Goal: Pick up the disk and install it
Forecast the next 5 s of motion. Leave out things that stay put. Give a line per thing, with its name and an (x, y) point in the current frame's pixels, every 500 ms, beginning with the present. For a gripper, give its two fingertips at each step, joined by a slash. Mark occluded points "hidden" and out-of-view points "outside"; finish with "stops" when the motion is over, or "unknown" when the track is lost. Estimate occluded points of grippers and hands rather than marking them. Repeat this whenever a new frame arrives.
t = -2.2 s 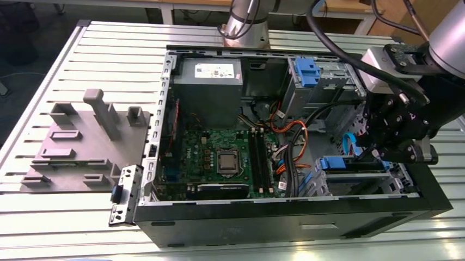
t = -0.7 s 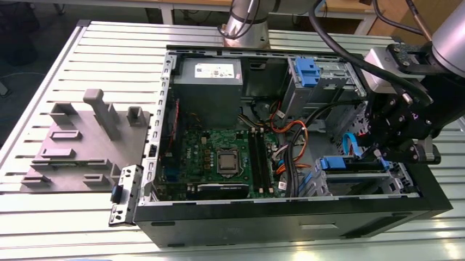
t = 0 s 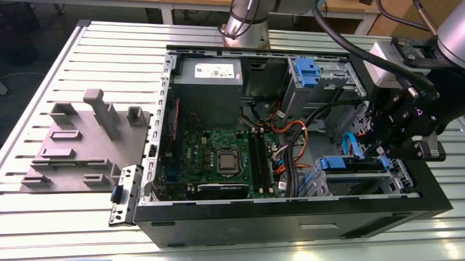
gripper: (373, 142)/(378, 153) (373, 141)/(378, 152) (373, 139)/(378, 150) (372, 137)/(377, 148) (372, 137)/(377, 148) (374, 137)/(379, 147) (378, 136)/(384, 147) stops

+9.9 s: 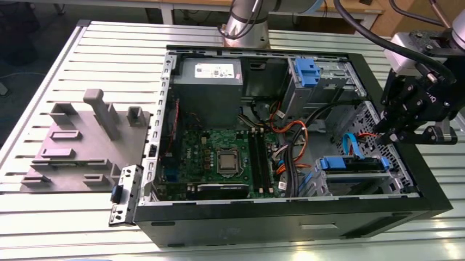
gripper: (385, 130)/(390, 140) (386, 132)/(391, 142) (386, 135)/(391, 145) (386, 140)/(392, 150) (387, 141)/(392, 151) (387, 140)/(393, 150) (387, 138)/(392, 148) (385, 136)/(391, 146) stops

